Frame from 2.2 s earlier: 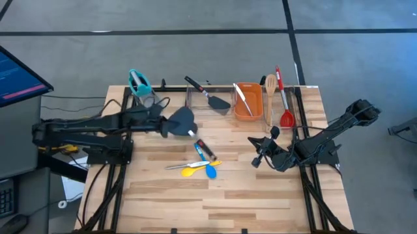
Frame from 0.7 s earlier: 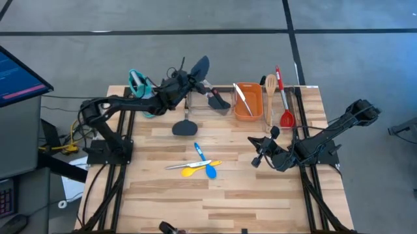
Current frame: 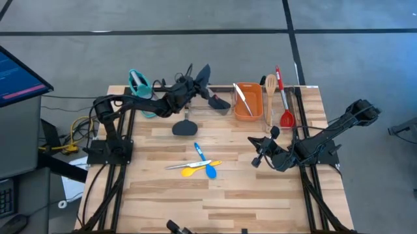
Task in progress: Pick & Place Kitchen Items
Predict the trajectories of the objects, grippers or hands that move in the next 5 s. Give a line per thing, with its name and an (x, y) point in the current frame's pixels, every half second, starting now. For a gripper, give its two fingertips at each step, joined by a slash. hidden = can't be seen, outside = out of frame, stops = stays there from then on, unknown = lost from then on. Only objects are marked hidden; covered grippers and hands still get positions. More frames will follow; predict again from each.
robot's left gripper: (204, 78)/(204, 78) (196, 73)/(203, 76) (186, 85)/(192, 93) (178, 119)/(183, 125) (177, 139)/(179, 148) (181, 145)/(182, 152) (186, 154)/(186, 158) (188, 154)/(188, 158) (180, 139)/(181, 145) (184, 129)/(186, 139) (182, 125)/(185, 134)

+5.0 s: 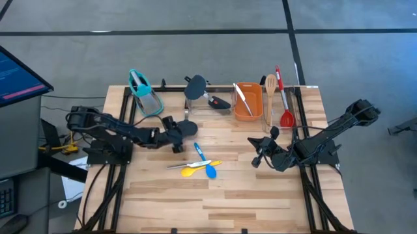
wide black spatula: (186, 116) (186, 116) (179, 118) (175, 121) (171, 125) (167, 126) (170, 130) (181, 138) (184, 142) stops
robot's left gripper: (182, 125)/(185, 134) (185, 125)/(187, 131) (176, 129)/(176, 129) (173, 140)/(173, 140) (165, 131)/(165, 131) (169, 127)/(169, 127) (171, 131)/(171, 131) (180, 141)/(180, 141) stops
robot's right gripper: (248, 138)/(248, 138) (248, 138)/(248, 138) (248, 138)/(248, 138) (248, 138)/(248, 138) (248, 138)/(248, 138) (246, 141)/(246, 141) (236, 147)/(236, 147) (219, 141)/(219, 141) (194, 143)/(196, 134) (181, 147)/(183, 134) (179, 146)/(180, 139)

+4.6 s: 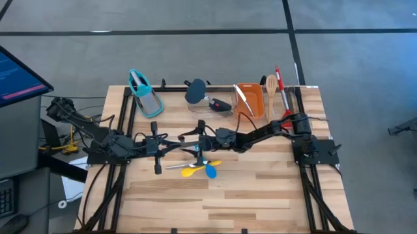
wide black spatula: (184, 143) (182, 142) (181, 142) (179, 141) (185, 125) (200, 97) (209, 89) (206, 98) (205, 104) stops
robot's left gripper: (181, 144)/(181, 144) (181, 144)/(181, 144) (181, 144)/(181, 144) (180, 138)/(181, 145) (161, 121)/(163, 129) (158, 122)/(160, 128) (159, 123)/(160, 129) (159, 123)/(160, 129) (159, 123)/(160, 129) (165, 135)/(166, 141) (180, 156)/(180, 160)
robot's right gripper: (180, 148)/(181, 135) (180, 144)/(180, 141) (180, 144)/(180, 141) (180, 143)/(180, 141) (188, 130)/(189, 128) (210, 97)/(211, 95) (221, 92)/(222, 91) (219, 97)/(223, 92) (214, 105)/(218, 95) (222, 130)/(223, 129) (228, 152)/(228, 152)

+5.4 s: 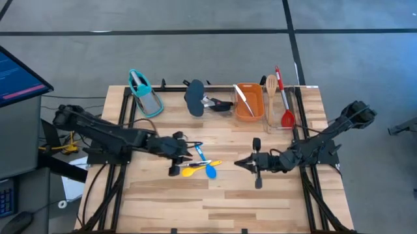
silver table knife: (189, 165) (189, 165) (189, 165) (189, 165) (189, 164) (189, 162) (192, 157) (199, 146) (218, 121) (237, 95) (243, 93)
robot's left gripper: (192, 157)/(192, 160) (195, 159)/(195, 163) (196, 159)/(196, 168) (197, 159)/(196, 168) (197, 160)/(197, 168) (197, 161)/(197, 165) (197, 163)/(197, 165) (202, 150)/(202, 152) (217, 121)/(217, 123) (241, 88)/(241, 90) (249, 88)/(249, 90)
robot's right gripper: (234, 163)/(234, 163) (237, 168)/(237, 168) (237, 168)/(237, 168) (237, 168)/(237, 168) (237, 168)/(237, 168) (237, 168)/(237, 168) (237, 168)/(237, 168) (237, 168)/(237, 168) (247, 179)/(247, 179) (258, 191)/(258, 191) (257, 183)/(257, 183)

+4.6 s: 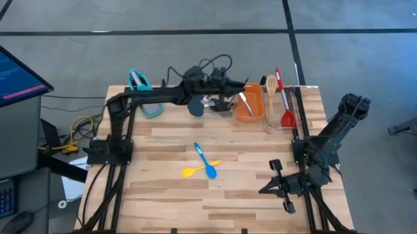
silver table knife: (241, 90) (243, 94) (231, 108) (218, 121) (213, 127) (213, 127) (218, 121) (225, 111) (232, 101) (244, 93) (248, 95)
robot's left gripper: (245, 87)/(245, 88) (249, 92)/(249, 93) (245, 114)/(244, 115) (223, 125)/(222, 126) (218, 126)/(217, 127) (218, 126)/(217, 127) (218, 126)/(217, 128) (217, 117)/(215, 123) (199, 109)/(197, 115) (198, 117)/(196, 122) (198, 117)/(196, 122)
robot's right gripper: (259, 193)/(259, 193) (257, 172)/(257, 172) (245, 138)/(245, 138) (229, 135)/(229, 135) (215, 137)/(216, 132) (206, 132)/(210, 121) (208, 127)/(208, 126) (208, 127)/(208, 126) (225, 108)/(226, 107) (245, 94)/(245, 93) (248, 100)/(249, 100)

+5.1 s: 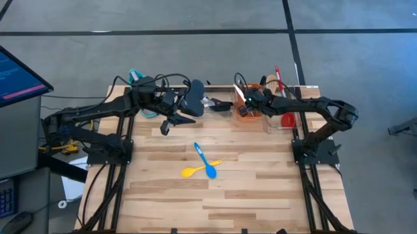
blue spoon: (206, 162) (206, 162) (206, 162) (206, 162) (206, 162) (206, 162) (206, 162) (206, 162) (205, 161) (208, 152) (209, 132)
robot's left gripper: (198, 117)/(196, 122) (198, 118)/(196, 123) (199, 139)/(198, 140) (205, 152)/(205, 153) (206, 159)/(206, 159) (207, 158)/(205, 160) (204, 160)/(199, 165) (206, 159)/(203, 164) (205, 160)/(203, 162) (207, 152)/(207, 152) (211, 131)/(211, 131)
robot's right gripper: (247, 100)/(249, 99) (240, 102)/(245, 97) (238, 130)/(238, 129) (246, 153)/(246, 152) (244, 160)/(244, 160) (243, 161)/(243, 161) (243, 161)/(243, 161) (243, 161)/(243, 161) (243, 161)/(243, 161) (244, 161)/(244, 161) (246, 151)/(246, 151)

